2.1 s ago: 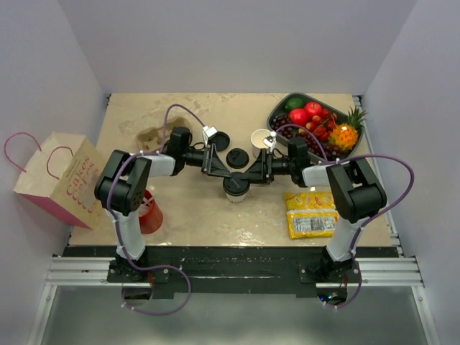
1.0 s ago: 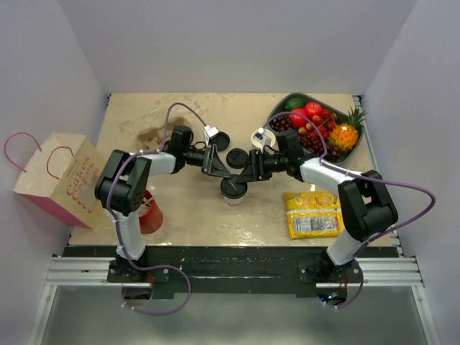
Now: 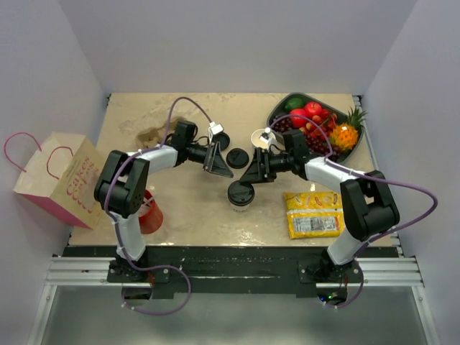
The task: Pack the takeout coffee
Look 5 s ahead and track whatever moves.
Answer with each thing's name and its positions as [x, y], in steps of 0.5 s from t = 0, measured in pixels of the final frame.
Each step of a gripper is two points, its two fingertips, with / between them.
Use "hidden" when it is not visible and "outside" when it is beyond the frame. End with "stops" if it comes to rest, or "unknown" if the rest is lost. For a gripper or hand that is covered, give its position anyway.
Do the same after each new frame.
robot's left gripper: [232, 176]/[233, 175] [236, 184]/[237, 184] [235, 189]/[237, 187] [235, 191]/[236, 188] [235, 191]/[236, 188] [235, 187]/[238, 184] [230, 194]/[233, 193] stops
robot's right gripper: [241, 180]/[248, 182] [244, 184]/[252, 185] [246, 193]/[253, 193] [245, 194]/[251, 196] [245, 194]/[250, 197] [244, 191]/[249, 192] [243, 187]/[248, 189] [243, 188]/[246, 190] [243, 188]/[248, 191] [247, 197]/[251, 199] [248, 198]/[250, 202]

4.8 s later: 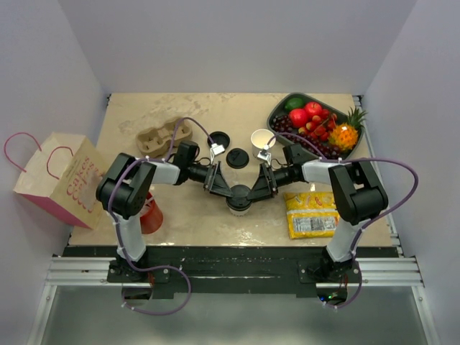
robot's left gripper: [231, 196]/[233, 195] [237, 183]/[240, 181] [242, 182]/[243, 180] [241, 185]/[245, 184] [240, 179]/[242, 177] [239, 188]/[242, 187] [238, 191]/[242, 189] [240, 190]/[243, 188] [238, 183]/[243, 184] [235, 162]/[241, 169] [221, 168]/[224, 169]
robot's right gripper: [247, 198]/[250, 201] [248, 198]/[250, 202] [248, 198]/[250, 202] [248, 197]/[250, 201] [247, 197]/[250, 200] [247, 196]/[250, 200] [246, 197]/[249, 200] [244, 197]/[247, 199] [243, 187]/[248, 185] [251, 190]/[255, 183] [254, 225]/[254, 225]

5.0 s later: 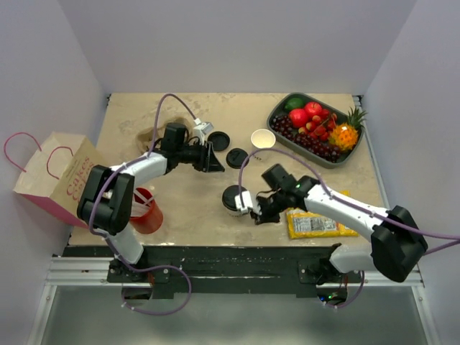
white coffee cup with black lid: [235, 201] [234, 198] [232, 199] [232, 201] [232, 201] [233, 200] [237, 197] [235, 186] [238, 180] stops
robot's left gripper: [220, 167]/[224, 169] [227, 175]/[227, 175] [227, 185]/[228, 185] [217, 182]/[222, 183] [203, 192]/[211, 198] [211, 200]/[218, 208] [226, 202]/[232, 210] [229, 208]/[234, 215] [214, 186]/[221, 193] [218, 172]/[225, 178] [224, 144]/[232, 150]
robot's right gripper: [256, 222]/[256, 222] [241, 213]/[241, 213] [249, 198]/[249, 197] [252, 184]/[252, 183] [247, 185]/[251, 180] [253, 215]/[258, 198] [246, 215]/[251, 196] [247, 198]/[253, 180] [255, 194]/[261, 176] [262, 194]/[271, 178] [248, 179]/[257, 166]

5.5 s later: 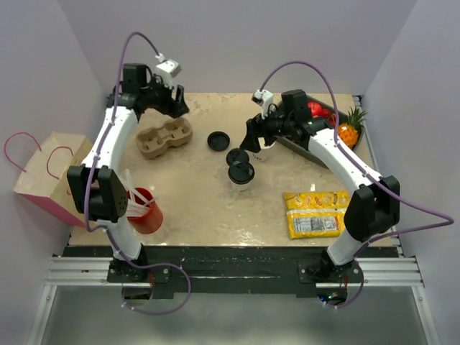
cardboard cup carrier: [165, 137] [165, 137] [165, 137] [165, 137] [165, 137] [165, 136] [164, 125] [166, 121] [179, 148] [194, 178] [207, 207]
robot's left gripper: [175, 102]/[189, 110] [161, 113]/[171, 119] [161, 124]/[166, 133] [162, 128]/[166, 135] [163, 129]/[167, 137] [163, 131]/[167, 136] [163, 122]/[167, 127] [166, 117]/[169, 123] [201, 177]/[200, 185] [206, 196]/[204, 203] [207, 199]/[207, 210]
robot's right gripper: [240, 147]/[253, 136] [243, 149]/[255, 137] [247, 155]/[257, 141] [246, 155]/[255, 141] [246, 155]/[256, 141] [246, 155]/[256, 141] [245, 156]/[255, 142] [247, 154]/[258, 142] [259, 142]/[273, 133] [264, 138]/[278, 130] [266, 133]/[281, 125]

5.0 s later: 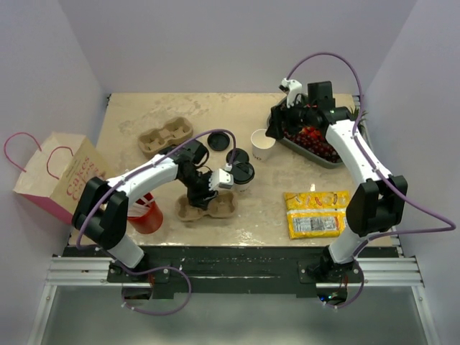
paper bag with pink handles: [63, 179] [63, 179] [63, 179] [63, 179] [63, 179] [63, 179] [63, 179] [68, 176] [82, 168] [105, 158] [124, 149]
robot's left gripper: [207, 199]/[207, 209] [197, 139]/[201, 154] [80, 70]/[108, 85] [39, 105]/[62, 113] [51, 119]/[69, 126] [41, 124]/[61, 131] [37, 140]/[54, 144] [50, 142]/[56, 144] [82, 133]/[82, 133] [117, 125]/[117, 126] [160, 121]/[160, 121]
robot's right gripper: [266, 134]/[282, 126] [263, 132]/[277, 124] [243, 136]/[255, 126] [232, 147]/[242, 136] [233, 158]/[242, 149] [232, 159]/[241, 150] [232, 159]/[241, 150] [232, 159]/[241, 150] [232, 159]/[241, 150] [231, 154]/[240, 144] [232, 154]/[240, 144]

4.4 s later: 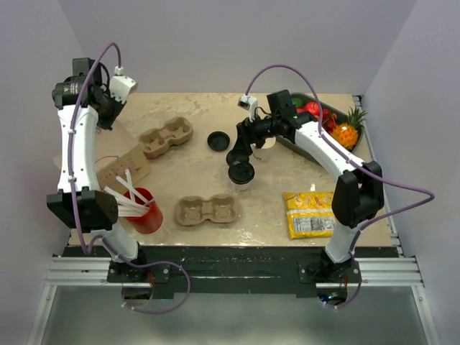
paper bag with pink handles: [102, 159] [121, 149] [146, 149] [161, 149] [164, 153] [165, 153] [165, 153] [165, 152] [168, 144] [171, 142] [171, 141]
robot's left gripper: [109, 126]/[109, 126] [152, 122]/[152, 122] [168, 117]/[168, 117] [182, 112]/[182, 113] [146, 74]/[164, 89] [104, 96]/[121, 107] [138, 115]/[148, 125] [141, 122]/[143, 124] [144, 123]/[144, 123] stops
robot's right gripper: [231, 154]/[240, 144] [232, 154]/[240, 144] [231, 153]/[240, 143] [233, 150]/[242, 138] [233, 150]/[242, 137] [233, 149]/[241, 137] [233, 152]/[241, 140] [233, 152]/[241, 140] [222, 172]/[221, 152] [219, 211]/[215, 194] [211, 208]/[210, 196]

